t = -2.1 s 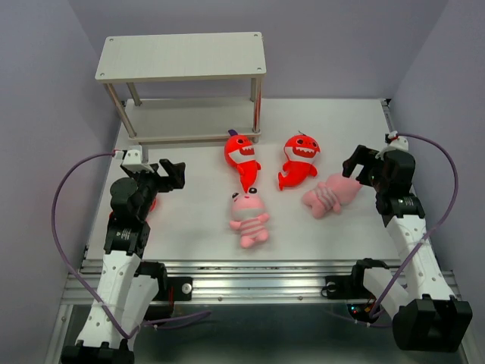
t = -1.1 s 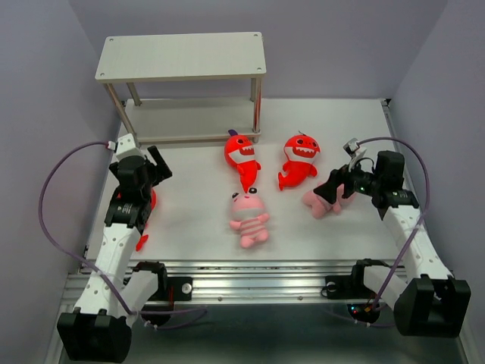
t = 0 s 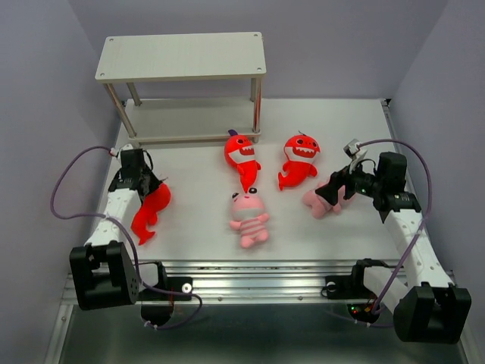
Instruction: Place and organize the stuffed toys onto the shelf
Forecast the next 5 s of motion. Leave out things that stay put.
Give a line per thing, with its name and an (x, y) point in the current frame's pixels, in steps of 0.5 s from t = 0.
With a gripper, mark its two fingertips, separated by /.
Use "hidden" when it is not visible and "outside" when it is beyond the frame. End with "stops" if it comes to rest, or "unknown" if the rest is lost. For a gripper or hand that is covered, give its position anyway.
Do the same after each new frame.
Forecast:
red shark plush toy: (152, 208) (226, 204) (277, 209) (281, 212) (280, 211) (282, 200) (280, 176) (280, 176) (277, 178) (261, 168) (213, 140)
robot's left gripper: (155, 185)/(155, 185) (227, 178)/(227, 178) (277, 192)/(277, 192) (289, 194)/(289, 194) (286, 190)/(292, 189) (239, 169)/(256, 183) (240, 194)/(259, 210) (236, 185)/(256, 202) (250, 189)/(261, 202) (251, 191)/(251, 191) (208, 167)/(209, 167)
robot's right gripper: (315, 189)/(332, 176) (311, 210)/(314, 184) (301, 208)/(297, 178) (295, 211)/(293, 192) (293, 203)/(293, 199) (295, 187)/(297, 184) (291, 166)/(293, 165) (289, 167)/(291, 166) (287, 170)/(289, 168) (286, 174)/(293, 165) (299, 186)/(312, 172)

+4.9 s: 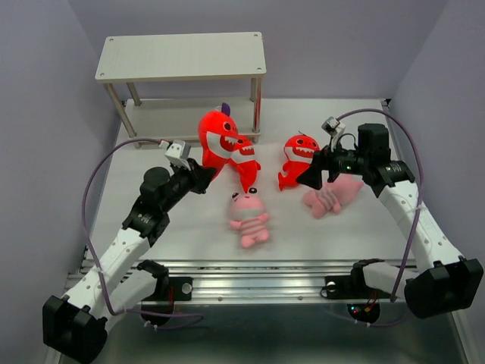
red shark plush toy: (217, 140) (201, 141) (203, 124) (217, 113) (232, 110) (241, 109) (239, 108) stops
robot's left gripper: (215, 169)/(216, 169) (200, 168)/(201, 167) (207, 142)/(208, 142) (218, 127)/(219, 127) (233, 126)/(234, 126) (245, 127)/(246, 126) (243, 123)/(244, 122) (238, 127)/(243, 122) (231, 125)/(239, 115) (225, 131)/(234, 121) (213, 130)/(224, 122)
robot's right gripper: (296, 179)/(309, 166) (299, 196)/(308, 181) stops

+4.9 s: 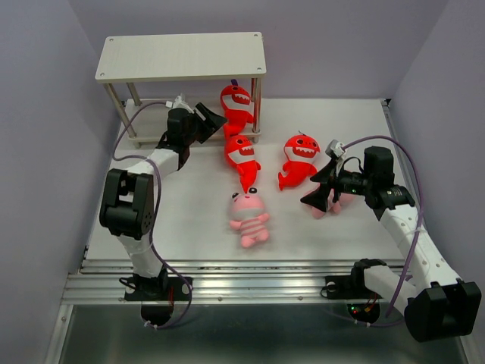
red shark plush toy: (242, 158) (242, 158) (242, 158) (246, 162) (254, 170) (267, 174) (284, 184) (288, 187) (292, 183) (293, 175) (293, 170)
pink striped plush toy: (249, 218) (249, 218) (249, 218) (249, 220) (247, 228) (244, 240) (260, 250) (253, 247) stops
robot's left gripper: (216, 129)/(227, 120) (216, 154)/(228, 145) (226, 161)/(237, 154) (236, 158)/(236, 158) (243, 171)/(243, 171) (255, 172)/(255, 172) (270, 179)/(270, 179) (275, 181)/(275, 181) (258, 171)/(268, 177) (267, 193)/(283, 201) (278, 194)/(278, 194)
robot's right gripper: (300, 198)/(310, 179) (300, 198)/(310, 178) (300, 198)/(310, 178) (300, 198)/(310, 178) (301, 198)/(310, 178) (299, 200)/(308, 181) (293, 168)/(303, 153) (290, 172)/(292, 168) (295, 170)/(295, 169) (300, 158)/(301, 158) (301, 156)/(302, 156)

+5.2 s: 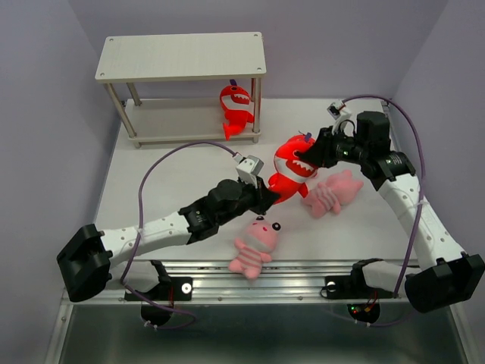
red shark plush toy: (293, 169) (237, 149) (196, 141) (192, 120) (198, 109) (205, 110) stops
robot's left gripper: (278, 193)/(278, 193) (234, 175)/(234, 175) (197, 164)/(197, 164) (191, 140)/(191, 140) (199, 129)/(199, 129) (207, 129)/(207, 129) (206, 129)/(211, 129) (199, 130)/(215, 128) (188, 123)/(206, 120) (167, 140)/(192, 139) (168, 166)/(192, 169)
robot's right gripper: (300, 157)/(304, 155) (298, 179)/(312, 162) (297, 199)/(309, 180) (299, 199)/(311, 178) (300, 199)/(312, 178) (299, 199)/(311, 178) (299, 199)/(311, 178) (299, 199)/(311, 178) (300, 198)/(312, 178) (299, 190)/(314, 175) (297, 149)/(319, 144)

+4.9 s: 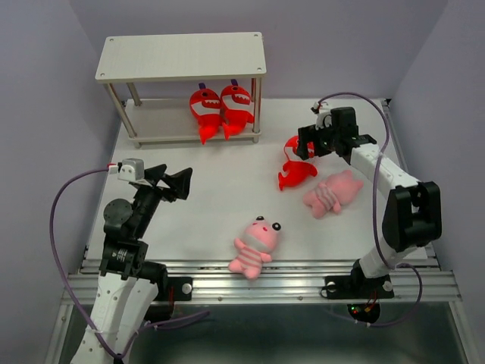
red shark plush toy: (299, 160) (299, 158) (311, 155) (312, 160) (312, 165) (291, 162) (230, 146) (187, 139) (166, 123) (167, 117) (170, 115)
robot's left gripper: (166, 164)/(190, 167) (173, 168)/(196, 173) (217, 182)/(232, 189) (272, 190)/(290, 197) (299, 187)/(309, 190) (291, 186)/(291, 186) (225, 167)/(225, 167) (185, 159)/(185, 159) (167, 139)/(168, 139) (169, 130)/(169, 130) (172, 130)/(173, 130)
robot's right gripper: (297, 152)/(318, 146) (304, 148)/(312, 146) (318, 145)/(318, 145) (322, 150)/(322, 150) (321, 157)/(321, 157) (313, 160)/(329, 155) (312, 171)/(330, 162) (309, 181)/(325, 169) stops

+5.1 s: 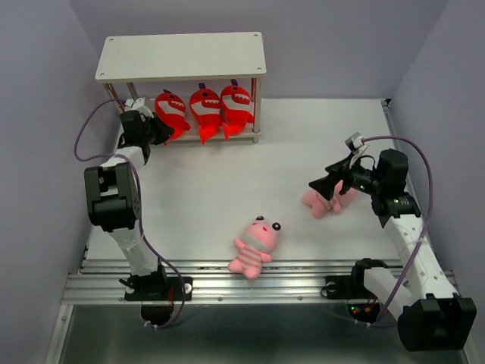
pink striped plush toy: (333, 193) (333, 193) (333, 193) (333, 193) (333, 193) (333, 193) (333, 193) (333, 193) (331, 195) (321, 190) (314, 197)
robot's left gripper: (173, 130)/(173, 130) (174, 131)/(176, 130) (176, 130)/(181, 128) (175, 132)/(184, 128) (171, 130)/(181, 125) (161, 124)/(179, 118) (144, 121)/(166, 117) (177, 158)/(196, 160) (196, 163)/(213, 171) (253, 192)/(263, 200) (301, 205)/(313, 210)
robot's right gripper: (309, 182)/(325, 168) (309, 182)/(325, 168) (310, 181)/(326, 168) (310, 181)/(326, 168) (311, 181)/(327, 167) (311, 181)/(328, 167) (317, 177)/(336, 165) (331, 180)/(354, 174) (338, 187)/(342, 186) (327, 182)/(328, 181) (321, 187)/(322, 186)

